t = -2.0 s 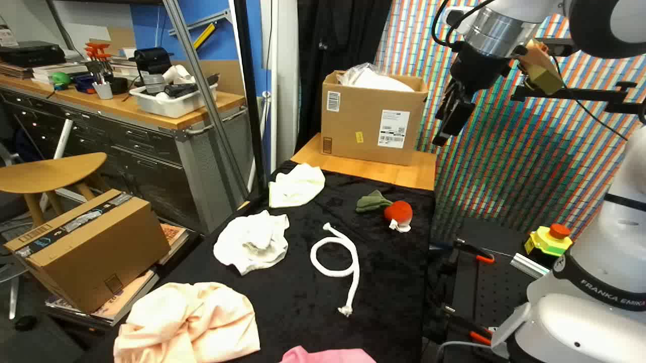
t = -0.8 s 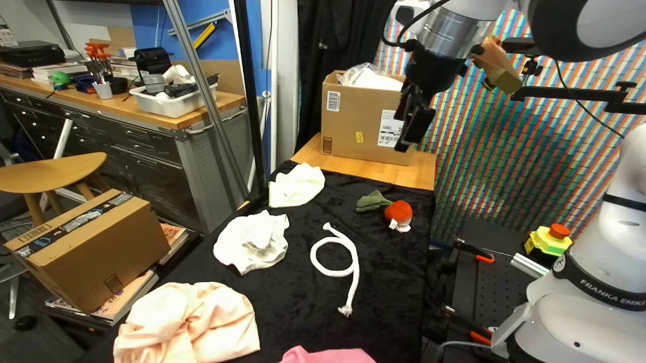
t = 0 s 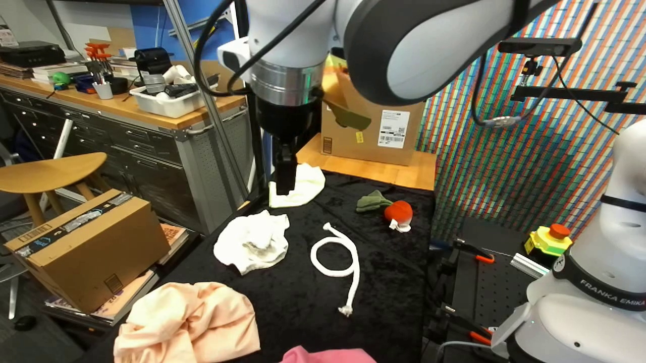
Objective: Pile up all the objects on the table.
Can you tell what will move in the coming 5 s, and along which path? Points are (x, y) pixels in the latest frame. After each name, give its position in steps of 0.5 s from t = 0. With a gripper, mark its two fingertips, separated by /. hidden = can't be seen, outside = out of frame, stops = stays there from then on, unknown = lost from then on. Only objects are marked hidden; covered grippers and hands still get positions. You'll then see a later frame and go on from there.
peach cloth: (188, 325) (188, 325) (188, 325) (188, 325) (188, 325) (187, 326) (187, 328) (188, 329) (189, 328) (195, 314) (218, 255)
gripper: (278, 153)/(282, 190) (222, 192)/(224, 233) (196, 255)/(191, 299) (183, 283)/(174, 327) (183, 285)/(173, 325) (183, 294)/(168, 333) (183, 314)/(165, 354) (185, 327)/(178, 345) (189, 322)/(188, 327) (201, 280)/(202, 284) (236, 197)/(236, 201)

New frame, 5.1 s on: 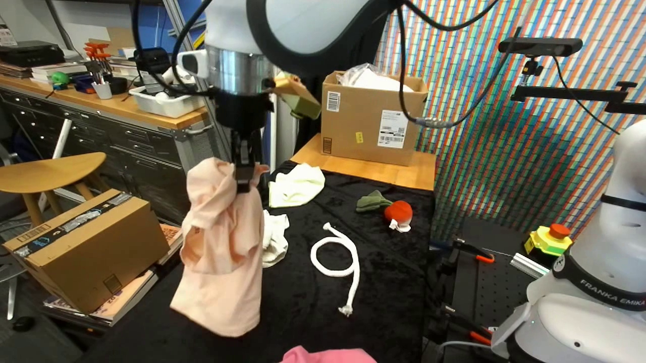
peach cloth: (221, 247) (262, 230) (302, 213) (340, 199) (338, 219) (336, 240) (335, 252) stops
gripper: (242, 187)/(242, 190) (286, 126)/(287, 129) (328, 126)/(329, 128) (353, 143)/(354, 146) (352, 139)/(353, 150) (349, 136)/(352, 159) (329, 183)/(336, 216) (332, 241)/(342, 282) (351, 290)/(360, 337) (366, 339)/outside outside

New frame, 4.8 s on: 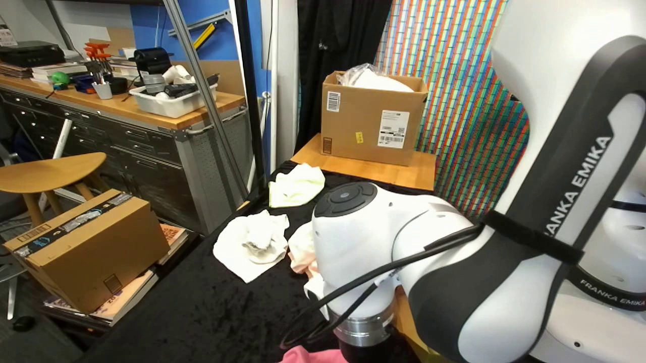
pink cloth: (327, 358) (325, 358) (324, 358) (322, 358) (324, 356) (334, 326) (350, 267) (355, 230) (352, 209) (367, 238) (369, 244)
gripper: outside outside outside outside outside (380, 348)/(381, 353) (376, 258)/(376, 261) (373, 194)/(372, 196) (376, 177)/(373, 183) (377, 165)/(369, 187) (336, 153)/(326, 181)

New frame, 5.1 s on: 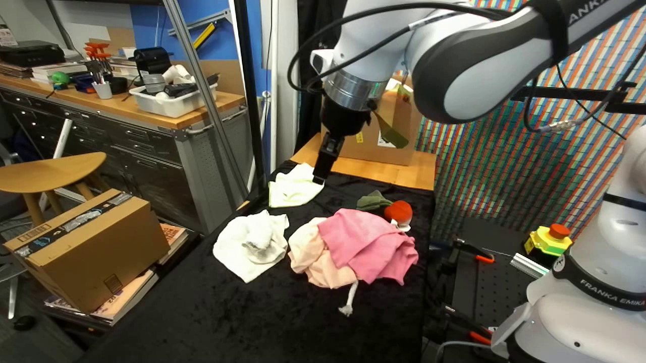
white cloth: (251, 244) (251, 244) (251, 244) (251, 244) (251, 244) (251, 244) (251, 244) (251, 245) (251, 245) (252, 244) (262, 233)
gripper: (328, 152)/(318, 181) (276, 154)/(265, 183) (262, 175)/(252, 201) (263, 197)/(252, 222) (271, 215)/(258, 238) (271, 227)/(259, 251) (266, 219)/(255, 243) (266, 223)/(255, 247) (263, 228)/(257, 240) (256, 226)/(254, 231) (256, 207)/(255, 212)

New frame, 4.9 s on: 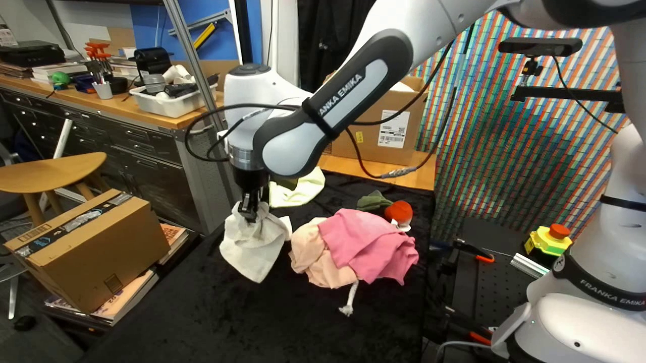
white cloth: (254, 241) (284, 211) (312, 197) (333, 197) (330, 242) (328, 261) stops
gripper: (253, 215)/(252, 220) (277, 180)/(276, 184) (311, 156)/(311, 160) (334, 156)/(335, 159) (341, 156)/(343, 169) (341, 143)/(339, 161) (328, 133)/(320, 149) (312, 137)/(299, 150) (306, 145)/(291, 157) (306, 149)/(286, 158) (310, 154)/(288, 161)

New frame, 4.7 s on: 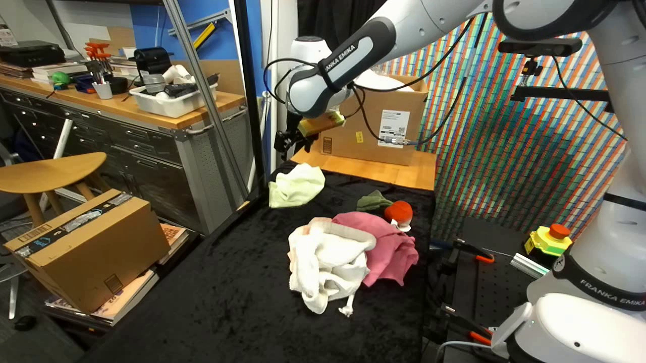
pale green cloth: (296, 187) (296, 187) (297, 187) (297, 189) (298, 193) (299, 197) (297, 194) (292, 187) (289, 172) (307, 155) (317, 155)
gripper: (306, 151)/(285, 159) (313, 155)/(291, 163) (316, 166)/(293, 173) (315, 172)/(293, 178) (318, 180)/(296, 187) (324, 193)/(304, 200) (305, 178)/(297, 181) (291, 168)/(288, 169) (288, 147)/(285, 149) (304, 125)/(302, 127) (317, 120)/(316, 122)

